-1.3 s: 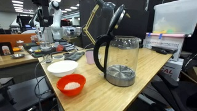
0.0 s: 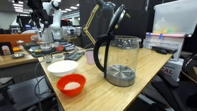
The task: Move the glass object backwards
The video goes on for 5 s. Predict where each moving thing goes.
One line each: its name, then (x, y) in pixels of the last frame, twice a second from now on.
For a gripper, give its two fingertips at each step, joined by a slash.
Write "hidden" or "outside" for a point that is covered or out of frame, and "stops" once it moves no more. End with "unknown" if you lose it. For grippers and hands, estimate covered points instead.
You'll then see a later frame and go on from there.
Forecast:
clear glass jar with metal band: (47, 53) (47, 53) (47, 53) (47, 53) (47, 53) (47, 52) (55, 46) (66, 42) (75, 43) (80, 45) (81, 47)
black robot gripper: (38, 28)/(47, 27) (38, 31)/(46, 29) (39, 38)/(47, 36) (39, 44)/(48, 43) (41, 48)/(48, 46) (42, 48)/(49, 47) (51, 43)/(56, 41) (62, 39)/(66, 37) (71, 39)/(74, 37) (76, 42)/(79, 40) (77, 44)/(80, 42)

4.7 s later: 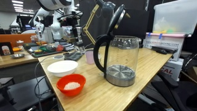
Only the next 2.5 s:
clear glass jar with metal band: (81, 45) (81, 48) (81, 48) (82, 49) (83, 50) (83, 50)
black robot gripper: (77, 43)/(80, 41) (77, 45)/(80, 43) (77, 45)/(80, 43) (77, 46)/(80, 43) (77, 45)/(80, 42) (69, 37)/(72, 34)

